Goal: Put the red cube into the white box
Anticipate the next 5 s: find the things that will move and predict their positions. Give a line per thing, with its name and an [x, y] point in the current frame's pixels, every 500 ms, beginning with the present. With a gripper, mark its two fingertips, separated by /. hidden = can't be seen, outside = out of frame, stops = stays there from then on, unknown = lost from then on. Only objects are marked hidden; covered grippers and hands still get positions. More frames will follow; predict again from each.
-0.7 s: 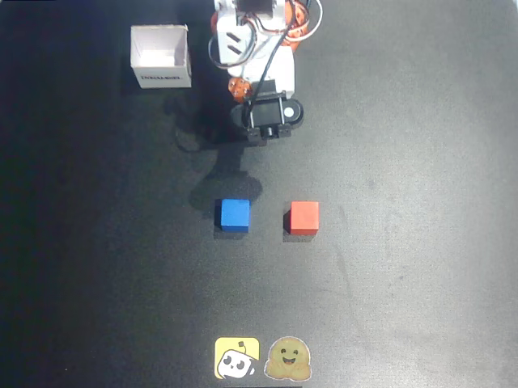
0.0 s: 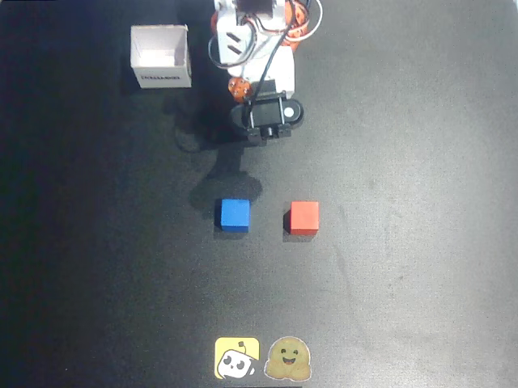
red cube: [304, 218] [304, 218] [304, 218] [304, 218] [304, 218] [296, 212] [286, 205] [187, 112] [149, 60] [150, 41] [155, 48]
orange and white gripper: [262, 134]/[269, 134] [262, 134]/[269, 134] [271, 133]/[280, 132] [271, 175]/[307, 172] [271, 210]/[321, 209] [271, 213]/[313, 212] [270, 210]/[302, 208] [197, 136]/[225, 145] [138, 58]/[157, 75] [139, 36]/[154, 54] [136, 52]/[156, 56]

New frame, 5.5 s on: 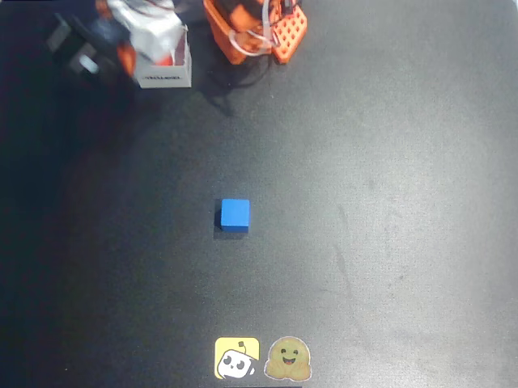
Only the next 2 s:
orange and white gripper: [130, 75]/[156, 61] [207, 152]/[215, 154] [254, 143]/[261, 144] [255, 138]/[262, 138] [256, 135]/[262, 135]

